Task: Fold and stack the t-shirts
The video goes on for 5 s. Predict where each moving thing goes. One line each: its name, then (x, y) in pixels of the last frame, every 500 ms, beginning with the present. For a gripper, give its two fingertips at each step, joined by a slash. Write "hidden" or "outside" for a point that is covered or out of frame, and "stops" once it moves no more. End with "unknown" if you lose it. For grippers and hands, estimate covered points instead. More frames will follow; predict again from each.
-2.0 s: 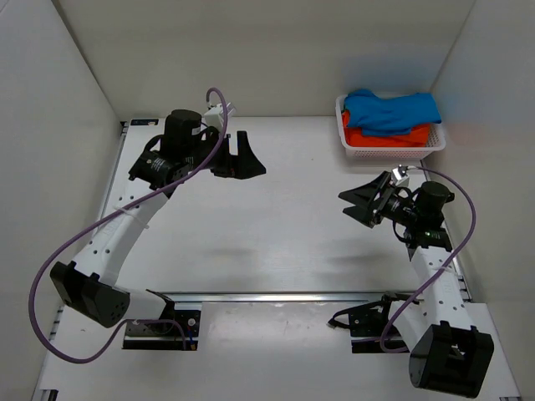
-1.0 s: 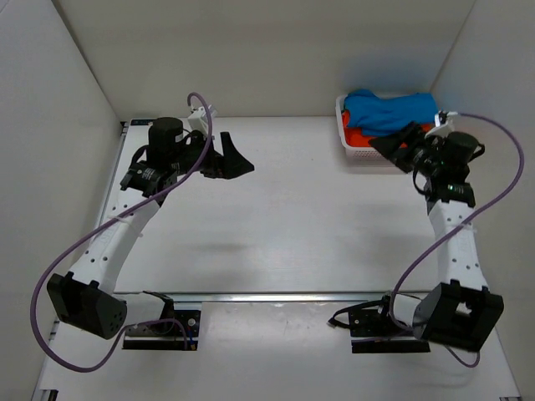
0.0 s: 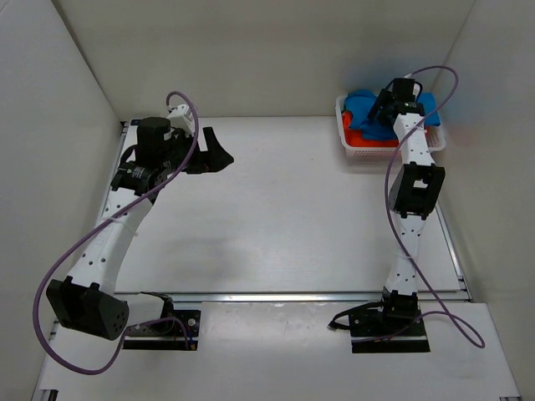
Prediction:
blue t-shirt: (390, 114) (373, 100) (334, 66) (299, 188) (288, 235) (287, 238) (287, 238) (286, 237) (281, 230) (239, 201) (246, 212)
robot's left gripper: (210, 159)/(232, 158) (219, 157)/(235, 155) (216, 135)/(233, 135) (175, 125)/(194, 123) (227, 187)/(241, 183) (239, 176)/(249, 173) (229, 184)/(240, 180) (248, 187)/(248, 187) (248, 137)/(248, 137) (218, 80)/(218, 80) (222, 102)/(222, 102)
robot's right gripper: (374, 119)/(393, 128) (385, 116)/(387, 117) (365, 43)/(369, 44) (298, 122)/(304, 123) (305, 173)/(318, 173) (316, 192)/(327, 193) (317, 198)/(329, 200) (320, 205)/(333, 207) (322, 212)/(335, 213) (314, 235)/(327, 233) (285, 255)/(296, 247)

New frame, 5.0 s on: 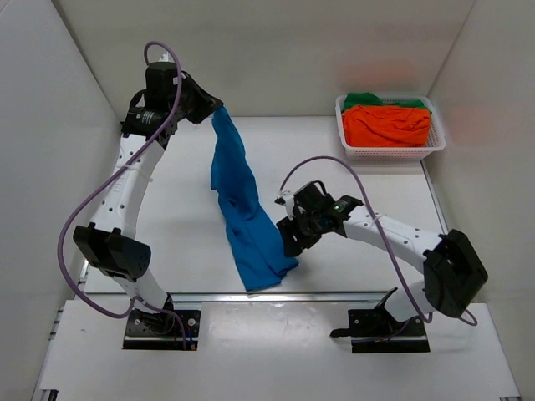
blue t-shirt: (246, 212) (246, 215) (232, 185) (234, 123) (250, 183) (258, 202) (261, 206) (261, 206) (261, 206) (262, 205) (249, 162)
robot's left gripper: (222, 102)/(222, 102) (211, 113)/(211, 113) (195, 82)/(195, 82) (144, 51)/(144, 51) (128, 82)/(128, 82) (181, 137)/(185, 134) (169, 196)/(178, 189) (170, 250)/(183, 242) (180, 250)/(185, 247) (189, 245)/(189, 245) (179, 98)/(179, 98)
robot's right gripper: (285, 255)/(296, 247) (274, 270)/(284, 259) (277, 208)/(279, 206) (337, 131)/(340, 130) (377, 121)/(380, 120) (327, 146)/(341, 146) (340, 190)/(361, 191) (331, 241)/(358, 242) (337, 239)/(365, 242) (336, 251)/(350, 252) (320, 158)/(323, 159)

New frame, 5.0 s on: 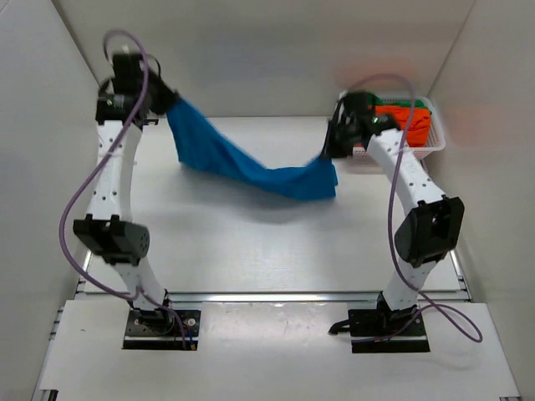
blue t-shirt: (249, 163) (249, 136) (223, 205) (245, 202) (225, 112) (254, 174) (264, 196) (265, 190) (266, 184) stops
robot's left gripper: (179, 98)/(179, 98) (163, 102)/(163, 102) (99, 103)/(99, 103) (164, 90)/(164, 90) (132, 65)/(132, 65) (187, 215)/(187, 215) (193, 231)/(193, 231) (192, 199)/(192, 199) (196, 176)/(196, 176) (197, 165)/(200, 163) (199, 184)/(205, 181)
robot's right gripper: (320, 158)/(323, 158) (338, 139)/(341, 139) (369, 131)/(372, 130) (331, 117)/(333, 117) (342, 84)/(344, 84) (344, 219)/(346, 219) (344, 246)/(346, 246) (347, 234)/(349, 235) (348, 220)/(350, 220) (348, 203)/(357, 207) (340, 204)/(349, 207)

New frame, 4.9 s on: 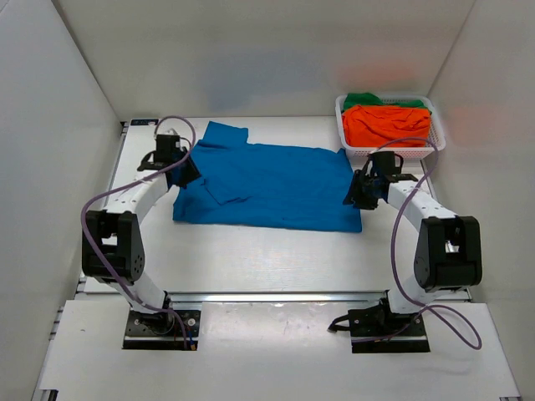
blue t-shirt: (266, 182) (265, 183) (260, 206) (256, 222) (256, 224) (256, 224) (256, 224) (256, 225) (257, 227) (258, 233) (258, 241)
robot's left gripper: (194, 178)/(200, 175) (213, 206)/(214, 205) (206, 237)/(206, 237) (197, 251)/(197, 250) (185, 176)/(195, 173) (183, 166)/(197, 163) (195, 168)/(195, 168) (196, 169)/(196, 169) (192, 165)/(192, 165) (185, 210)/(185, 210) (182, 222)/(182, 222)
robot's right gripper: (344, 202)/(353, 205) (329, 215)/(338, 217) (329, 225)/(337, 227) (332, 258)/(340, 260) (330, 209)/(346, 214) (334, 185)/(353, 191) (332, 178)/(352, 184) (339, 179)/(341, 180) (340, 177)/(343, 177) (349, 206)/(351, 206) (350, 215)/(352, 215)

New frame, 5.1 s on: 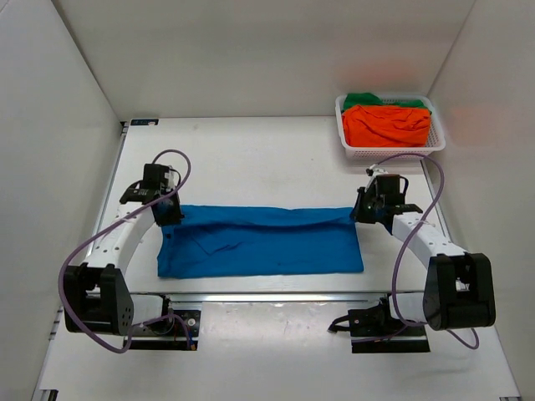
blue t-shirt: (258, 241) (258, 241) (258, 241) (259, 241) (263, 225) (264, 209) (262, 205) (262, 203) (262, 203) (262, 203) (260, 208)
robot's left gripper: (179, 221)/(179, 221) (174, 222)/(174, 222) (167, 226)/(171, 224) (200, 234)/(201, 234) (218, 204)/(218, 204) (263, 162)/(263, 162) (259, 152)/(259, 152) (258, 151)/(260, 151) (232, 250)/(240, 249) (230, 270)/(243, 265) (236, 279)/(236, 279)
robot's right gripper: (352, 214)/(354, 214) (351, 218)/(353, 219) (355, 223)/(364, 224) (341, 214)/(343, 214) (332, 235)/(334, 235) (287, 261)/(289, 262) (286, 262)/(288, 263) (288, 249)/(296, 253) (307, 257)/(325, 263) (294, 266)/(309, 270) (297, 281)/(299, 281)

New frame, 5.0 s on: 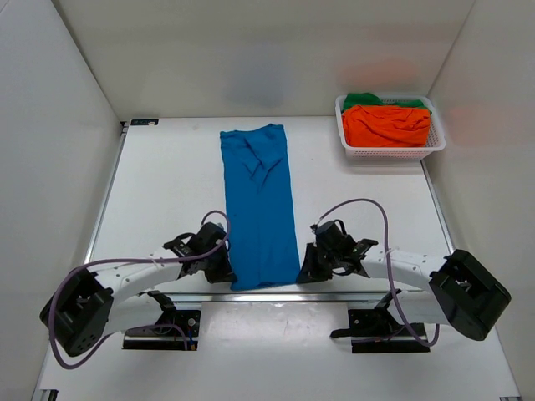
blue t-shirt: (260, 208) (259, 208) (257, 189) (257, 183) (257, 183) (257, 183) (252, 201) (254, 213) (251, 190) stops
robot's left gripper: (236, 279)/(236, 279) (230, 271)/(230, 271) (228, 209)/(228, 209) (219, 187)/(222, 184) (224, 227)/(231, 221) (231, 228)/(231, 228) (226, 246)/(226, 246) (222, 261)/(222, 261) (218, 168)/(218, 168) (206, 183)/(218, 171) (227, 185)/(227, 185)
robot's right gripper: (297, 281)/(299, 281) (290, 274)/(292, 274) (291, 204)/(292, 205) (293, 178)/(304, 181) (293, 222)/(310, 228) (289, 226)/(291, 227) (288, 237)/(290, 237) (292, 257)/(294, 258) (278, 157)/(283, 159) (294, 167)/(308, 170) (306, 167)/(319, 171)

